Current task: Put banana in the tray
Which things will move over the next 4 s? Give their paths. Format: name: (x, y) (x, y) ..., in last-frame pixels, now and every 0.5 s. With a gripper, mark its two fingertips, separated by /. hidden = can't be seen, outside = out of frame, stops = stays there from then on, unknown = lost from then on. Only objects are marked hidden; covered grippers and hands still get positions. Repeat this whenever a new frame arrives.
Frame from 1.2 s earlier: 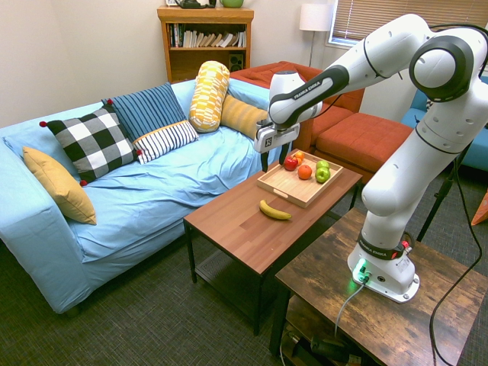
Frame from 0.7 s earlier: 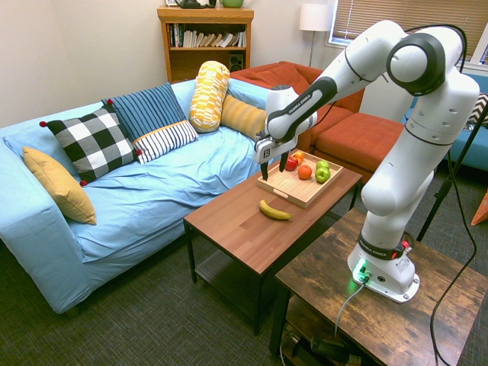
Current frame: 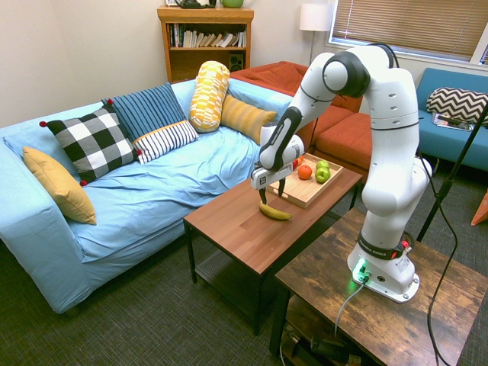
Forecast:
yellow banana: (274, 212) (274, 212) (274, 212) (274, 212) (274, 213) (279, 186) (297, 170) (297, 177) (297, 183)
robot gripper: (265, 204)/(280, 196) (263, 213)/(278, 205) (261, 218)/(277, 210) (261, 219)/(273, 212) (265, 216)/(271, 211) (270, 188)/(276, 184) (287, 170)/(294, 166) (287, 177)/(294, 174) (287, 183)/(294, 180)

